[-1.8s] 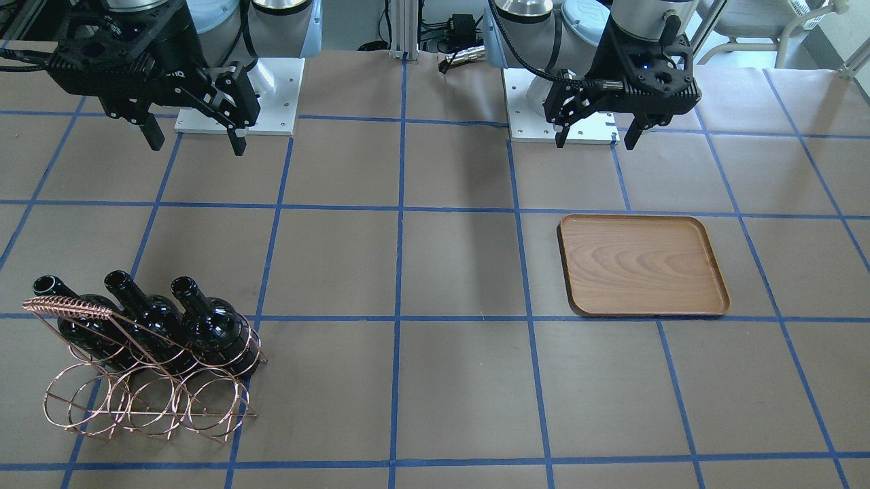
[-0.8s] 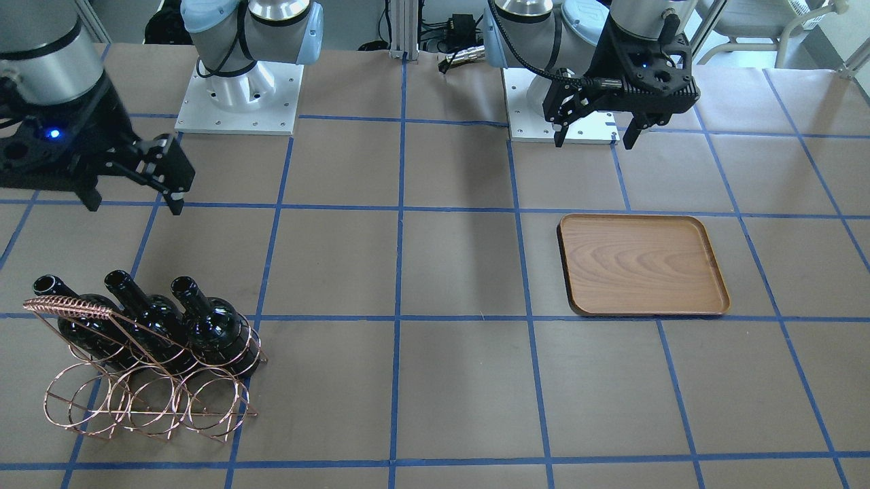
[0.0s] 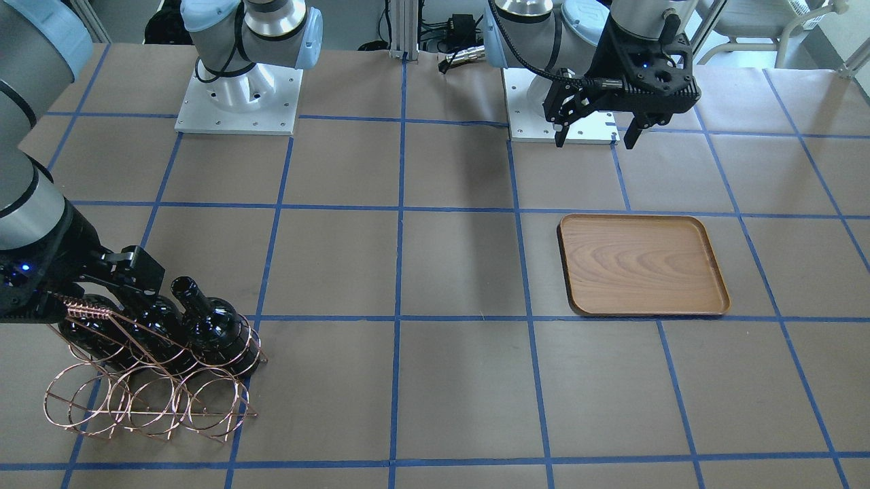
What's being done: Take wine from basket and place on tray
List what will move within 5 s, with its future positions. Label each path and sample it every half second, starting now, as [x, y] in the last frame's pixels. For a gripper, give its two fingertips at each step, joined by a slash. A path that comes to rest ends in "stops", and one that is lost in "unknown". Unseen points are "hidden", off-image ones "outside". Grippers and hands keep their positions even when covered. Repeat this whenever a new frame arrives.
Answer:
dark wine bottle: [155, 326] [155, 326] [155, 326] [162, 310] [225, 280] [287, 250] [348, 221] [406, 194] [423, 193] stops
robot's left gripper: [624, 146]/[560, 145] [624, 145]/[560, 144] [624, 145]/[560, 144] [623, 146]/[560, 145] [624, 147]/[561, 146] [630, 147]/[566, 146] [655, 149]/[591, 151] [679, 152]/[615, 153] [682, 153]/[619, 153] [679, 151]/[616, 150] [673, 152]/[610, 152]
robot's right gripper: [152, 296]/[82, 295] [155, 297]/[93, 296] [145, 291]/[120, 291] [121, 267]/[95, 267] [119, 172]/[90, 171] [241, 182]/[218, 180] [384, 172]/[364, 168] [433, 144]/[414, 141] [437, 144]/[417, 141] [447, 144]/[396, 140] [385, 151]/[322, 149]

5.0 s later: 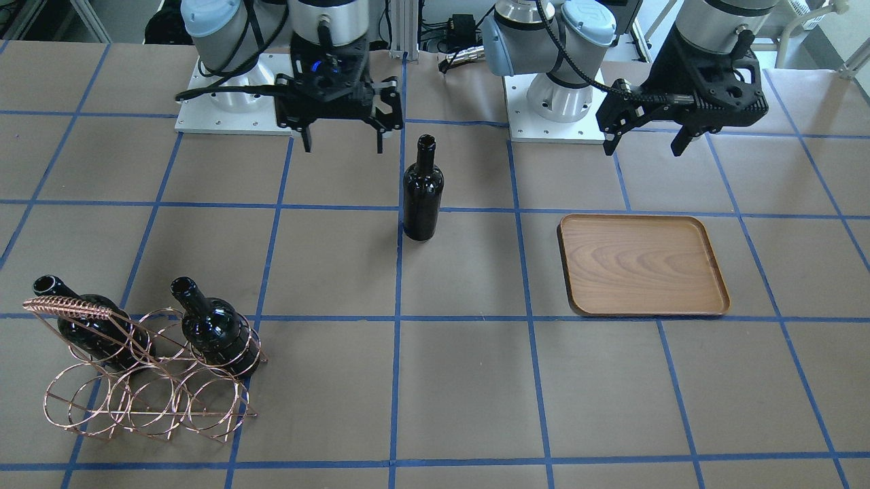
dark wine bottle: [423, 194] [423, 194] [423, 194] [423, 194] [422, 194] [421, 194] [420, 193] [442, 197] [526, 211] [610, 225] [677, 237]
robot's left gripper: [670, 152]/[607, 153] [586, 145]/[523, 144] [504, 135]/[443, 127] [451, 153]/[395, 141] [442, 166]/[390, 153] [442, 167]/[396, 154] [427, 166]/[409, 161] [433, 163]/[415, 158] [527, 169]/[506, 165] [668, 191]/[646, 186] [724, 208]/[703, 204]
robot's right gripper: [375, 151]/[311, 149] [268, 142]/[194, 141] [257, 142]/[183, 140] [261, 137]/[189, 135] stops

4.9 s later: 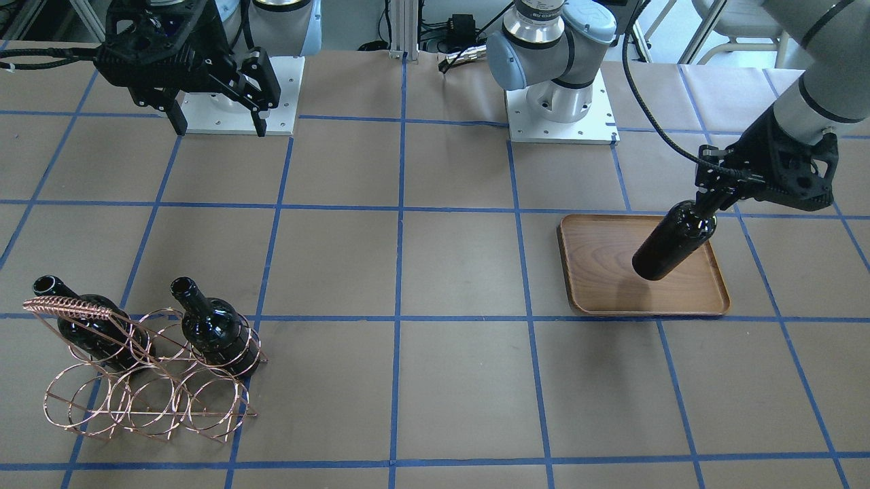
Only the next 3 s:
robot's left gripper: [719, 204]/[699, 200] [723, 215]/[704, 210] [720, 218]/[700, 213] [730, 211]/[690, 202] [753, 165]/[694, 165] [696, 142]/[632, 145] [632, 135]/[568, 134]

